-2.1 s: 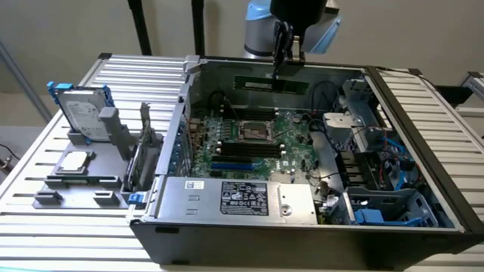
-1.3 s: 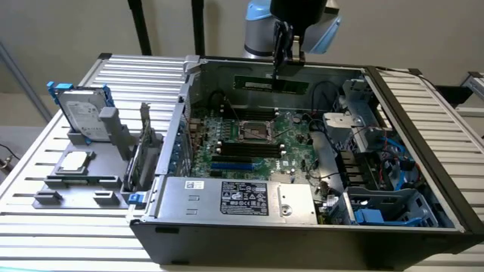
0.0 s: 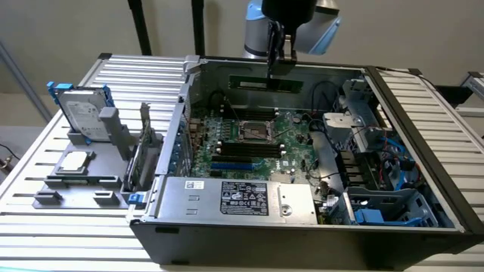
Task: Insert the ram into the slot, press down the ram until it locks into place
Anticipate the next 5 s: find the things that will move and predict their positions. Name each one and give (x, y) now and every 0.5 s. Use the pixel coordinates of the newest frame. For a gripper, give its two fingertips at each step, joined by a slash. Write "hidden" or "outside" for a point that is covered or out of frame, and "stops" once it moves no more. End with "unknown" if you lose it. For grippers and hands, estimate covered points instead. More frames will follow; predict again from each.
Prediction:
green RAM stick: (265, 84) (263, 86) (261, 89) (261, 93) (260, 97) (259, 100) (258, 104) (258, 108) (257, 111) (257, 115) (256, 119)
gripper: (273, 81)/(273, 82) (270, 83)/(270, 84) (268, 86)/(269, 87) (267, 90)/(268, 91) (267, 94)/(267, 95) (266, 97)/(266, 98) (265, 101)/(265, 102) (264, 104)/(264, 105) (264, 108)/(264, 109) (263, 111)/(263, 112) (262, 115)/(262, 116)

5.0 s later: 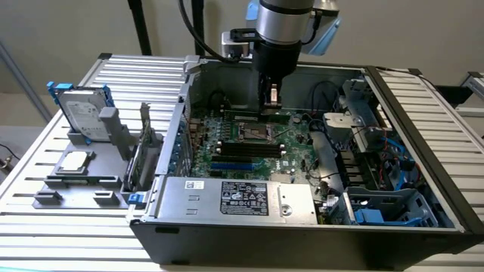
green RAM stick: (256, 119) (256, 123) (256, 127) (256, 130) (255, 132) (255, 133) (255, 134) (255, 135) (254, 137) stops
gripper: (262, 115)/(262, 116) (261, 118)/(262, 120) (261, 122)/(261, 123) (260, 124)/(260, 126) (260, 126)/(260, 127) (260, 127)/(260, 128) (260, 127)/(260, 129) (260, 128)/(260, 129) (260, 131)/(260, 132) (259, 133)/(259, 134) (258, 134)/(259, 136)

